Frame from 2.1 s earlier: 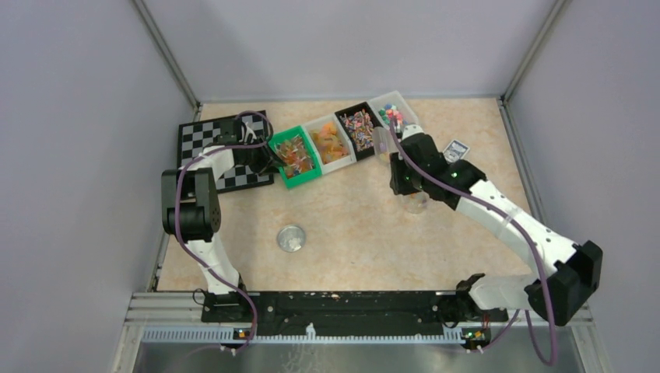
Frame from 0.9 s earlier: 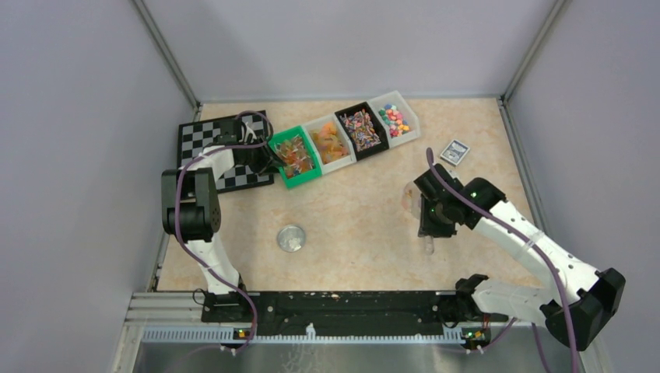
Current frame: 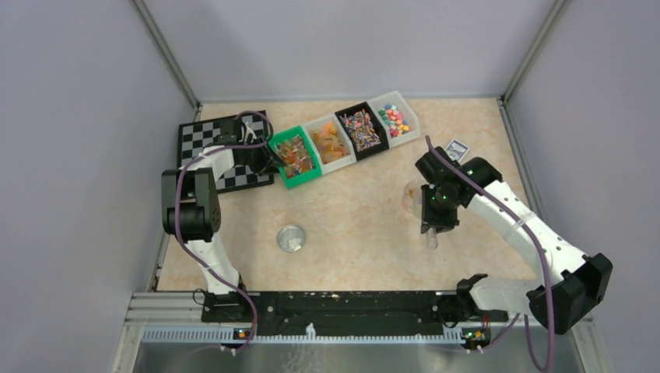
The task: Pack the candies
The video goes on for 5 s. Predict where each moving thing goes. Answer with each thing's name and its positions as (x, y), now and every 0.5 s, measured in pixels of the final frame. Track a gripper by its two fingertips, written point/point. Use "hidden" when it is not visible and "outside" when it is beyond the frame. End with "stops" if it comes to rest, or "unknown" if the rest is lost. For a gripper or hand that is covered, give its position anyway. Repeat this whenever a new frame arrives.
clear plastic scoop: (424, 211) (425, 212) (424, 209) (423, 206) (422, 203) (421, 202) (409, 185) (389, 158) (351, 160) (344, 158) (340, 158)
robot's left gripper: (281, 170)/(286, 165) (281, 170)/(286, 165) (281, 170)/(286, 165) (281, 169)/(286, 165) (282, 170)/(287, 165) (282, 171)/(288, 164) (281, 170)/(291, 159) (276, 155)/(285, 145) (324, 151)/(331, 146) (323, 159)/(329, 155) (314, 162)/(327, 155)
robot's right gripper: (425, 230)/(433, 231) (429, 232)/(436, 233) (428, 234)/(436, 234) (422, 226)/(429, 227) (422, 221)/(430, 223) (423, 219)/(430, 221) (420, 204)/(427, 205) (395, 184)/(401, 183) (356, 184)/(361, 180) (351, 176)/(356, 172) (350, 174)/(355, 171)

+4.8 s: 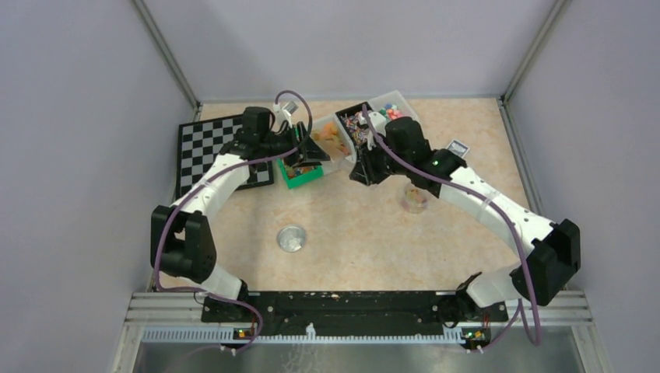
clear plastic scoop: (344, 158) (332, 160) (315, 160) (316, 166) (315, 169) (312, 171) (307, 166) (304, 162) (308, 155) stops
robot's left gripper: (322, 161)/(328, 157) (276, 146)/(292, 134) (271, 162)/(283, 151) (273, 165)/(282, 157) (276, 168)/(282, 162) (278, 166)/(283, 162) (280, 166)/(284, 162) (281, 167)/(287, 162) (278, 151)/(288, 141) (296, 151)/(302, 146) (297, 154)/(302, 149)
robot's right gripper: (351, 175)/(356, 171) (344, 169)/(349, 166) (321, 166)/(327, 164) (324, 171)/(330, 169) (320, 173)/(326, 171) (320, 175)/(326, 173) (315, 175)/(321, 174) (308, 171)/(314, 170) (316, 164)/(322, 163) stops

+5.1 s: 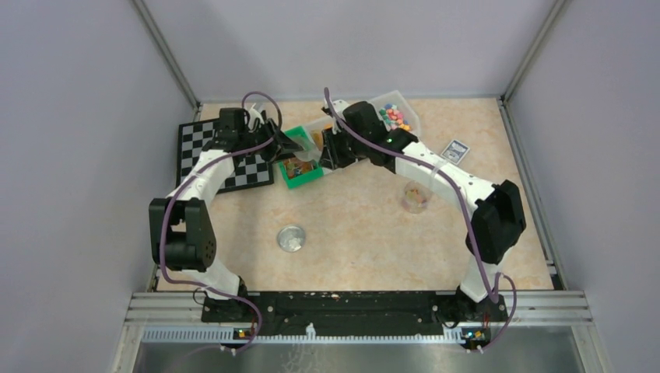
clear plastic scoop: (312, 154) (312, 152) (311, 150) (311, 148) (318, 149) (324, 160) (321, 151) (314, 159) (312, 163) (308, 164) (304, 165)
robot's left gripper: (298, 153)/(302, 149) (304, 156)/(306, 152) (304, 157)/(305, 153) (304, 156)/(305, 153) (301, 159)/(308, 146) (289, 147)/(303, 149) (268, 137)/(285, 141) (257, 150)/(270, 143) (272, 158)/(281, 152) (278, 160)/(284, 156) (280, 160)/(284, 158)
robot's right gripper: (320, 163)/(326, 160) (327, 162)/(332, 158) (325, 160)/(331, 155) (323, 155)/(329, 149) (329, 151)/(335, 148) (341, 155)/(347, 156) (330, 140)/(337, 144) (310, 147)/(318, 150) (311, 155)/(318, 158) (307, 155)/(315, 158) (303, 165)/(310, 168)

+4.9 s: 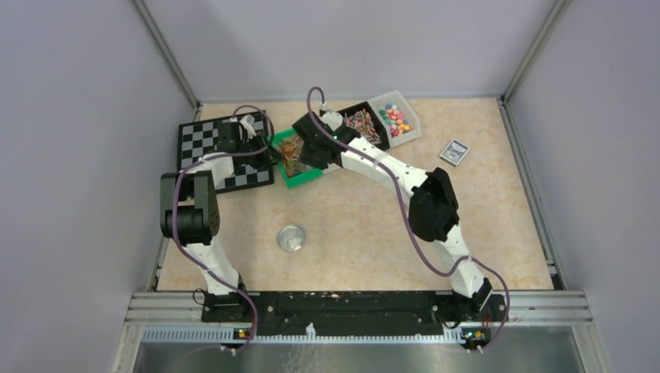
clear plastic scoop: (304, 164) (303, 168) (305, 168) (306, 169) (307, 170) (306, 170) (307, 166) (311, 160) (318, 154) (336, 148) (374, 156)
robot's left gripper: (280, 160)/(284, 158) (281, 160)/(284, 158) (280, 162)/(286, 157) (280, 162)/(288, 156) (276, 153)/(284, 146) (275, 153)/(284, 146) (274, 153)/(283, 146) (270, 149)/(279, 142) stops
robot's right gripper: (303, 161)/(310, 164) (303, 170)/(310, 172) (307, 170)/(314, 172) (310, 174)/(317, 175) (314, 179)/(320, 180) (316, 181)/(322, 182) (317, 177)/(323, 177) (323, 173)/(329, 173) (326, 165)/(331, 166) (342, 165)/(348, 165) (383, 176)/(389, 176)

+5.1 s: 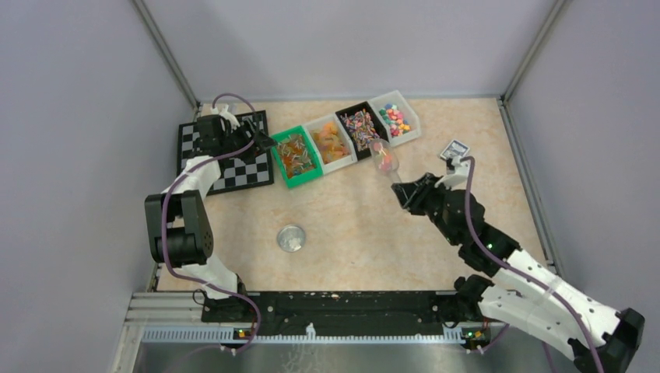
clear plastic scoop: (387, 163) (408, 185) (429, 207) (429, 208) (427, 207) (423, 203) (423, 201) (424, 200) (414, 192) (367, 156) (337, 141)
robot's left gripper: (265, 150)/(275, 142) (265, 150)/(275, 143) (265, 150)/(275, 142) (265, 150)/(275, 142) (265, 150)/(275, 142) (265, 149)/(275, 142) (264, 148)/(275, 141) (264, 149)/(275, 141) (266, 151)/(281, 140) (290, 140)/(304, 138) (259, 154)/(279, 144)
robot's right gripper: (396, 183)/(402, 184) (427, 211)/(433, 214) (435, 226)/(442, 229) (433, 221)/(440, 224) (431, 220)/(438, 224) (431, 216)/(438, 219) (434, 214)/(442, 218) (436, 207)/(444, 210) (420, 197)/(427, 199) (380, 168)/(386, 169) (340, 145)/(346, 147)

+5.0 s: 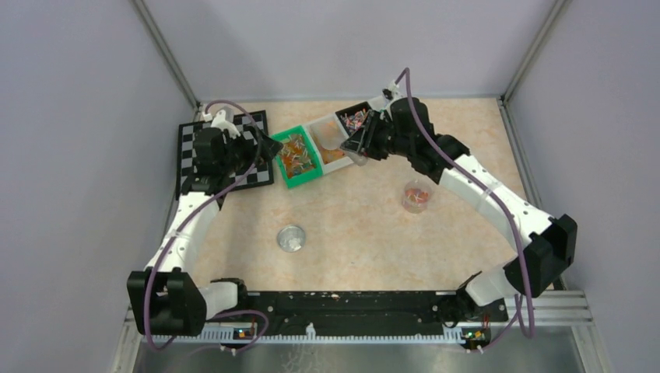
clear plastic scoop: (338, 141) (326, 151) (315, 164) (312, 169) (309, 168) stops
robot's left gripper: (260, 154)/(280, 144) (257, 156)/(270, 145) (267, 159)/(276, 150) (272, 158)/(278, 152) (275, 161)/(280, 156) stops
robot's right gripper: (343, 146)/(349, 148) (312, 151)/(319, 154) (313, 162)/(320, 164) (310, 165)/(317, 167) (307, 169)/(315, 171) (302, 169)/(309, 171) (300, 169)/(307, 171) (300, 176)/(306, 177) (302, 174)/(309, 175) (307, 176)/(313, 177) (310, 180)/(316, 181)

